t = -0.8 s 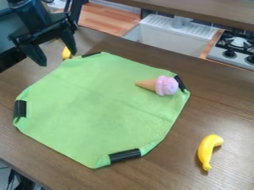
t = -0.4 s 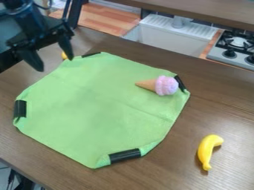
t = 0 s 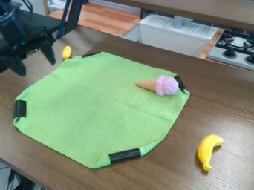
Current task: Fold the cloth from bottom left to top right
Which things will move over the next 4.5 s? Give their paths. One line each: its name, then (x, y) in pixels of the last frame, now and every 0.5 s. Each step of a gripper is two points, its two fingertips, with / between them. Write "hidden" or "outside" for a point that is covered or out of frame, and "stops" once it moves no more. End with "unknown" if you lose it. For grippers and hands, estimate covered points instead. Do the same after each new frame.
green cloth: (99, 108) (99, 108) (98, 108) (96, 109) (85, 112) (91, 111) (101, 110) (108, 104) (116, 100) (126, 98)
pink toy ice cream cone: (160, 85) (160, 85) (159, 85) (156, 85) (148, 86) (142, 87) (141, 88) (141, 88) (141, 88) hidden
black robot gripper: (23, 75)/(53, 64) (9, 97)/(39, 88) (4, 111)/(28, 106) (10, 115)/(22, 111) (1, 115)/(5, 113) (17, 88)/(21, 86) (62, 77)/(66, 76) (96, 69)/(101, 67) (126, 64)/(131, 63) (149, 65)/(154, 64)

